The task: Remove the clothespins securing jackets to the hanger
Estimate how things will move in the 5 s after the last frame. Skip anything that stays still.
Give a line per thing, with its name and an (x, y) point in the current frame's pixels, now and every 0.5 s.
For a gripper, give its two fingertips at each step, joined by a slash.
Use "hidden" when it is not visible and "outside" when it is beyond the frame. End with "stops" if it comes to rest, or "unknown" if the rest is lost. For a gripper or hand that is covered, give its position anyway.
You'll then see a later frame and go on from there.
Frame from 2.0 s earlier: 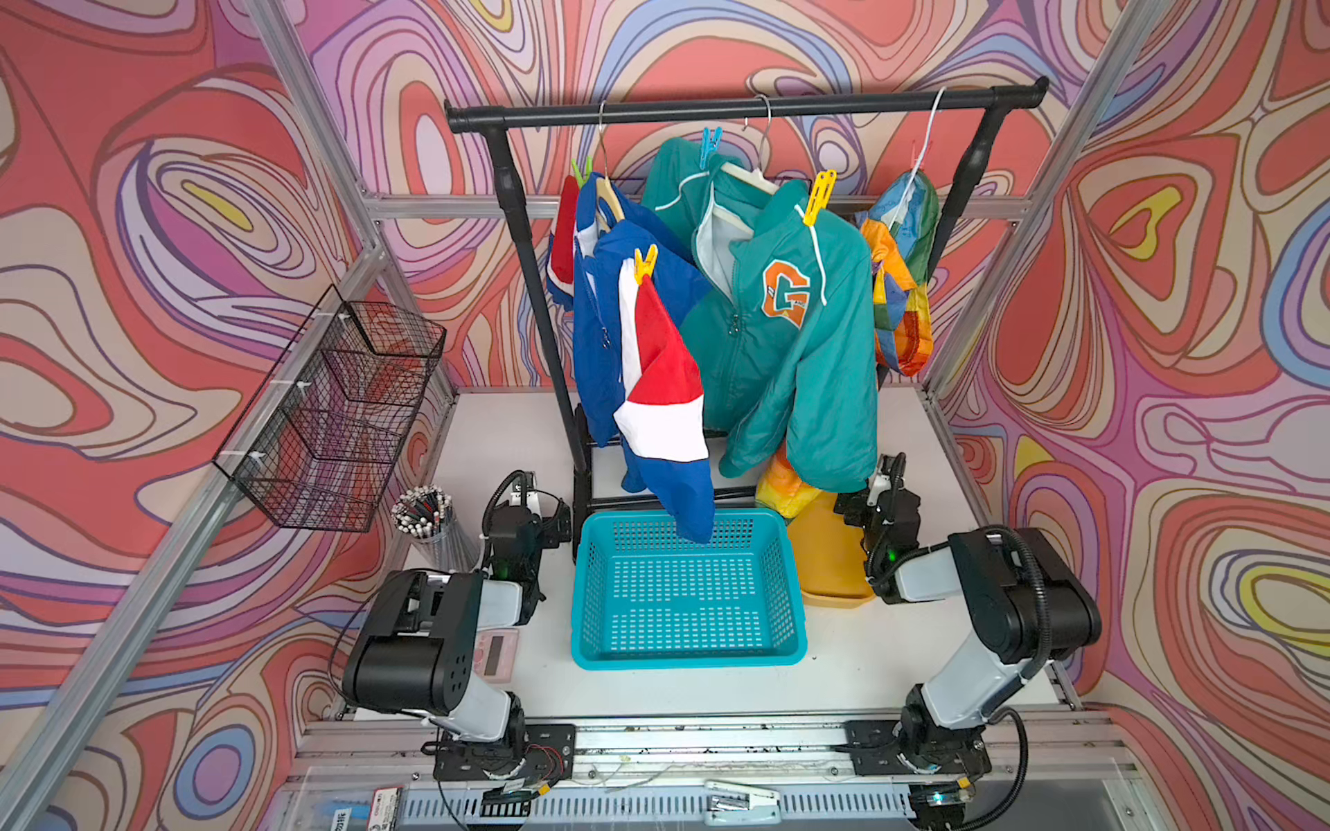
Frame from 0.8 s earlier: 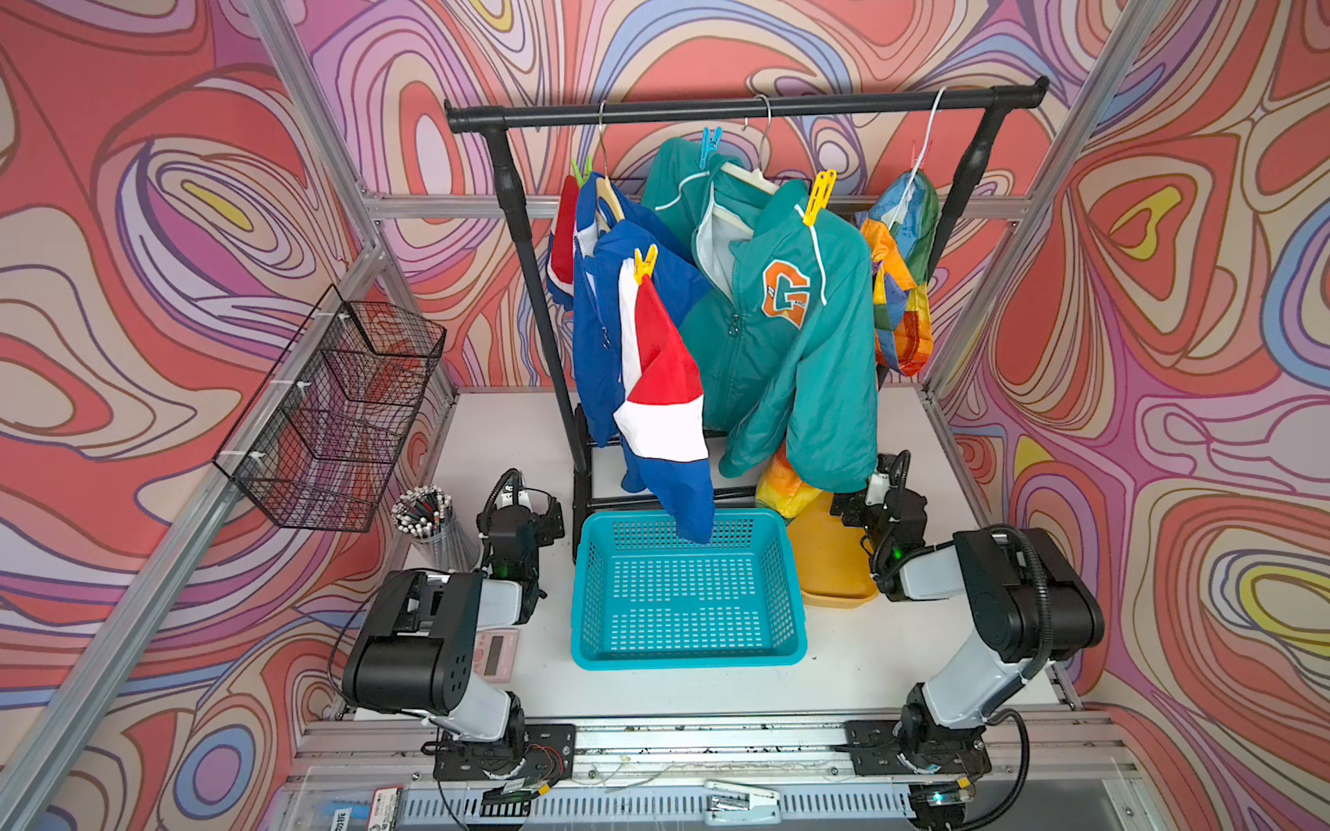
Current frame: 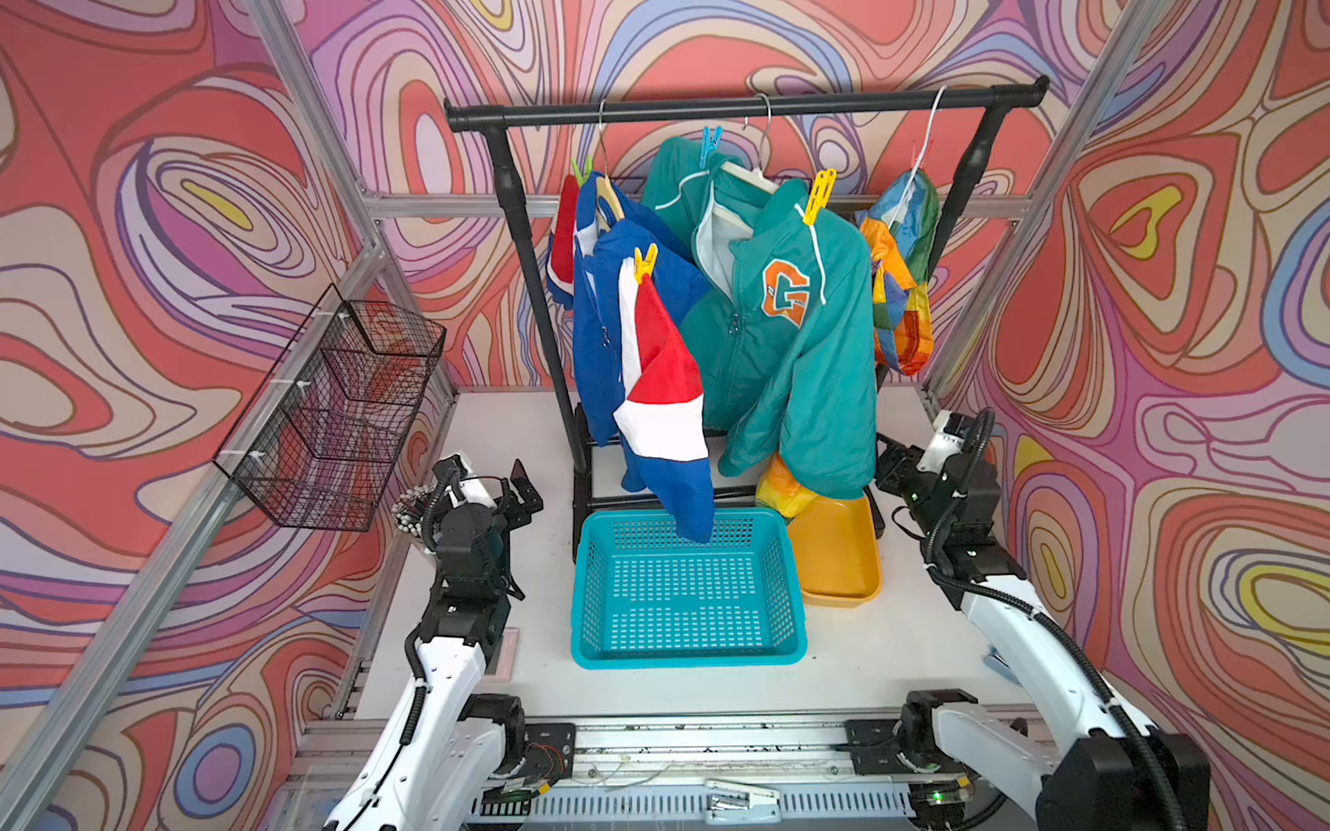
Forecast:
blue, red and white jacket: (638, 353) (638, 353) (638, 353) (638, 353) (638, 353) (636, 349) (629, 347) (623, 332) (633, 321) (673, 354) (714, 387)
wooden hanger: (611, 212) (611, 212) (611, 212) (611, 212) (611, 212) (606, 209) (597, 207) (593, 188) (612, 172) (655, 207) (699, 243)
green clothespin: (582, 168) (582, 168) (582, 168) (582, 168) (582, 168) (572, 168) (557, 169) (547, 149) (561, 128) (602, 164) (643, 199)
yellow clothespin: (644, 264) (644, 264) (644, 264) (644, 264) (644, 264) (642, 263) (636, 261) (638, 248) (664, 238) (715, 273) (766, 307)
robot's left gripper: (464, 483)/(519, 463) (510, 492)/(564, 479) (525, 498)/(577, 486) (533, 506)/(585, 495) (536, 507)/(588, 497) (536, 506)/(588, 495) (536, 504)/(588, 494) (536, 503)/(588, 492) stops
robot's right gripper: (874, 437)/(907, 449) (894, 387)/(915, 397) (741, 364)/(766, 361) (667, 322)/(697, 314) (639, 314)/(665, 308) (651, 319)/(651, 319) (641, 318)/(641, 318) (645, 309)/(645, 309) (656, 287)/(656, 287) (699, 321)/(699, 321) (754, 357)/(754, 357)

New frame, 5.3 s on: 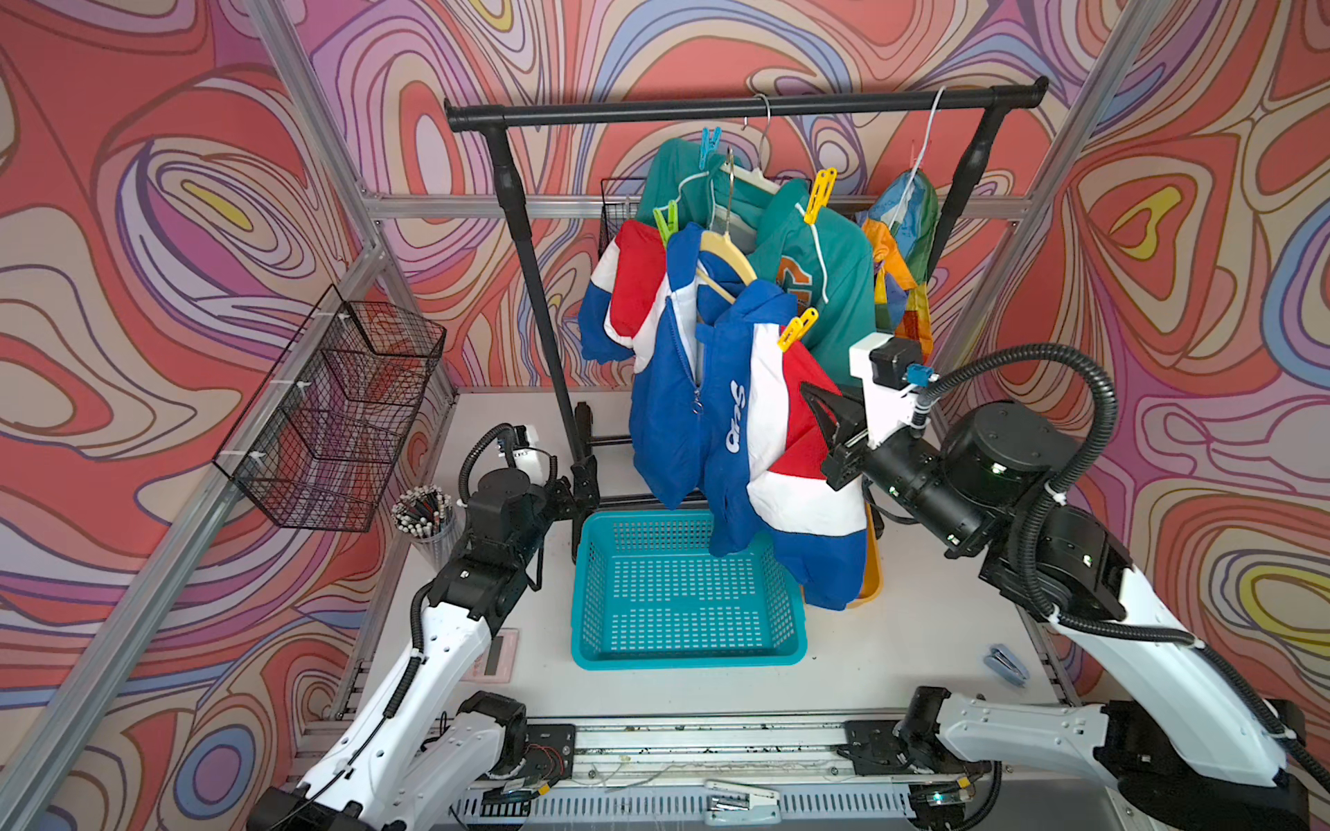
blue, red and white jacket: (738, 407) (749, 440) (763, 474) (771, 482) (776, 492) (772, 510) (739, 526) (675, 506) (633, 504) (661, 511) (699, 525)
wooden hanger: (725, 264) (736, 305) (742, 345) (753, 353) (762, 363) (759, 379) (679, 406) (626, 388) (602, 399) (646, 414) (695, 431)
green clothespin: (667, 220) (673, 264) (673, 305) (681, 313) (686, 324) (675, 343) (607, 390) (554, 369) (533, 373) (579, 382) (629, 399)
yellow clothespin: (796, 328) (811, 365) (821, 401) (836, 413) (849, 424) (853, 434) (766, 443) (711, 423) (679, 434) (721, 457) (772, 483)
robot's left gripper: (542, 467)/(594, 459) (561, 424)/(614, 423) (594, 410)/(639, 412) (614, 402)/(643, 406) (636, 404)/(637, 404) (600, 424)/(619, 427) (558, 471)/(602, 474) (512, 477)/(568, 468) (504, 485)/(560, 473) (494, 485)/(551, 470) (527, 466)/(581, 464)
robot's right gripper: (803, 384)/(803, 384) (829, 433)/(829, 433) (830, 452)/(830, 452) (851, 468)/(851, 468) (849, 476)/(849, 476) (870, 484)/(870, 484) (797, 494)/(797, 494) (747, 471)/(747, 471) (686, 473)/(686, 473) (754, 500)/(754, 500) (784, 525)/(784, 525)

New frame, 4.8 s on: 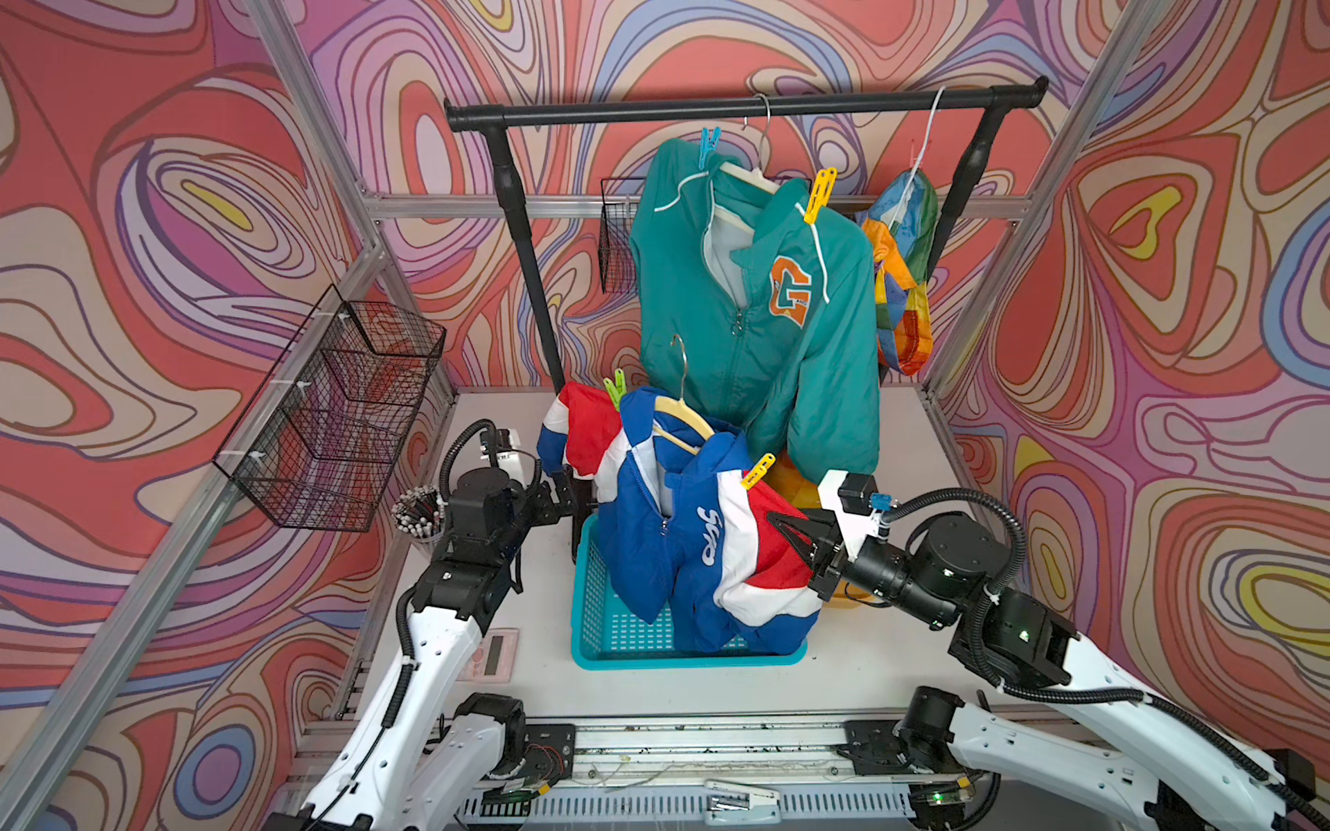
blue, red and white jacket: (688, 515) (714, 532) (738, 536) (735, 537) (732, 537) (727, 542) (717, 561) (715, 567) (710, 567) (700, 569) (693, 566)
wooden hanger: (682, 422) (716, 442) (750, 455) (744, 453) (738, 452) (729, 456) (705, 483) (694, 488) (685, 488) (665, 502) (656, 506)
green clothespin: (615, 386) (648, 409) (679, 420) (673, 420) (666, 421) (658, 428) (645, 461) (641, 466) (637, 467) (621, 477) (612, 483)
yellow clothespin: (756, 472) (794, 495) (831, 513) (826, 510) (821, 507) (810, 507) (778, 517) (756, 518) (744, 512) (719, 524) (706, 533)
robot's left gripper: (515, 475)/(570, 468) (525, 444)/(580, 443) (565, 437)/(611, 449) (605, 430)/(635, 448) (628, 445)/(629, 445) (627, 491)/(628, 491) (617, 527)/(624, 527) (570, 505)/(608, 505) (585, 468)/(622, 462) (592, 479)/(625, 465) (595, 482)/(623, 463)
robot's right gripper: (768, 513)/(768, 513) (806, 546)/(806, 546) (837, 558)/(837, 558) (849, 566)/(849, 566) (852, 566)/(852, 566) (821, 555)/(821, 555) (798, 564)/(798, 564) (774, 560)/(774, 560) (769, 550)/(769, 550) (746, 553)/(746, 553) (739, 556)/(739, 556)

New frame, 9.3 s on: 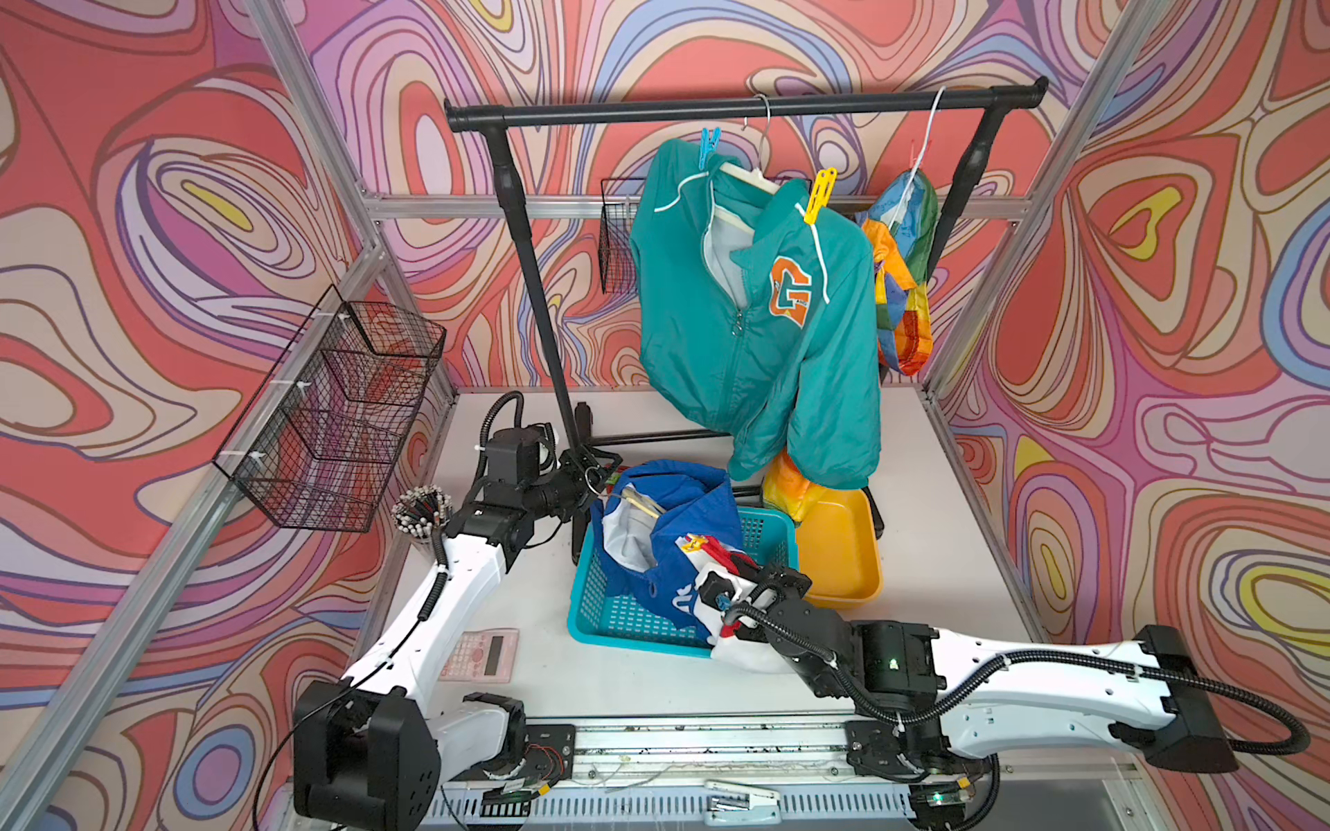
blue, red and white jacket: (686, 557) (687, 555) (689, 554) (690, 553) (691, 553) (691, 552) (683, 547) (687, 531) stops
wooden hanger: (648, 507) (649, 505) (650, 504) (653, 503) (658, 504) (658, 502) (643, 485) (648, 449) (651, 437) stops
green clothespin: (605, 486) (607, 483) (610, 480) (612, 477) (615, 476) (614, 476) (599, 478) (595, 509) (669, 567) (790, 638) (848, 629)
yellow clothespin: (692, 544) (692, 543) (692, 541) (695, 541) (702, 543) (704, 540) (691, 518) (694, 477) (693, 461) stops
robot's left gripper: (604, 482)/(620, 459) (613, 479)/(621, 466) (615, 475)/(620, 468) (618, 477)/(621, 470) (614, 476)/(617, 469) (604, 478)/(608, 472) (586, 477)/(591, 472) (582, 517)/(588, 513) (660, 567)/(668, 568) (785, 636)/(793, 646) (842, 624)/(851, 634)
robot's right gripper: (732, 559)/(732, 559) (731, 556)/(731, 556) (732, 555)/(732, 555) (736, 555)/(736, 555) (746, 555)/(746, 555) (748, 558)/(748, 558) (725, 543)/(725, 543) (722, 505)/(722, 505) (715, 496)/(715, 496) stops

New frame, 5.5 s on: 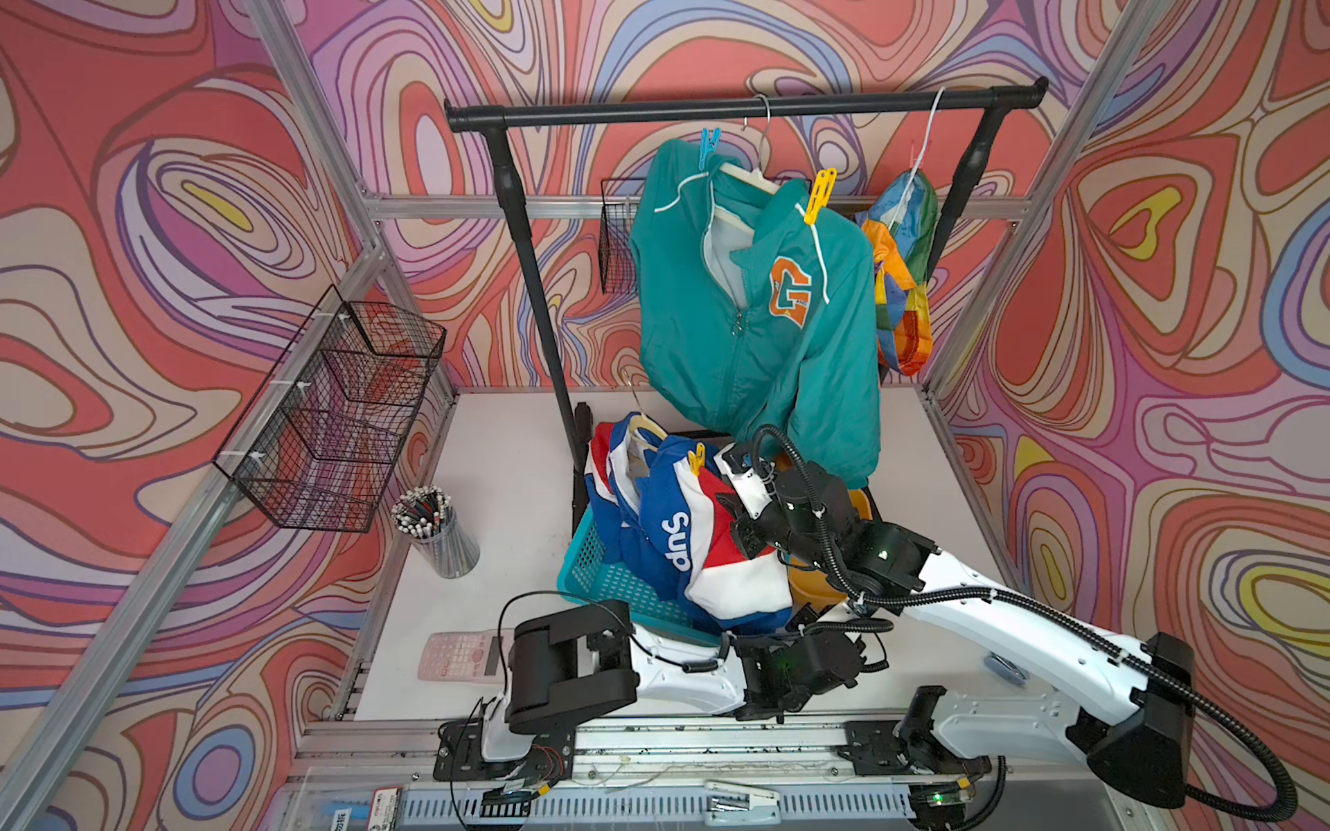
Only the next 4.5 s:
robot's left gripper: (852, 605)/(860, 612) (843, 577)/(851, 583) (827, 581)/(861, 604) (819, 598)/(856, 628) (795, 613)/(836, 654) (724, 571)/(771, 606) (586, 458)/(647, 472) (611, 422)/(657, 431) (640, 412)/(665, 418) (652, 415)/(653, 415)

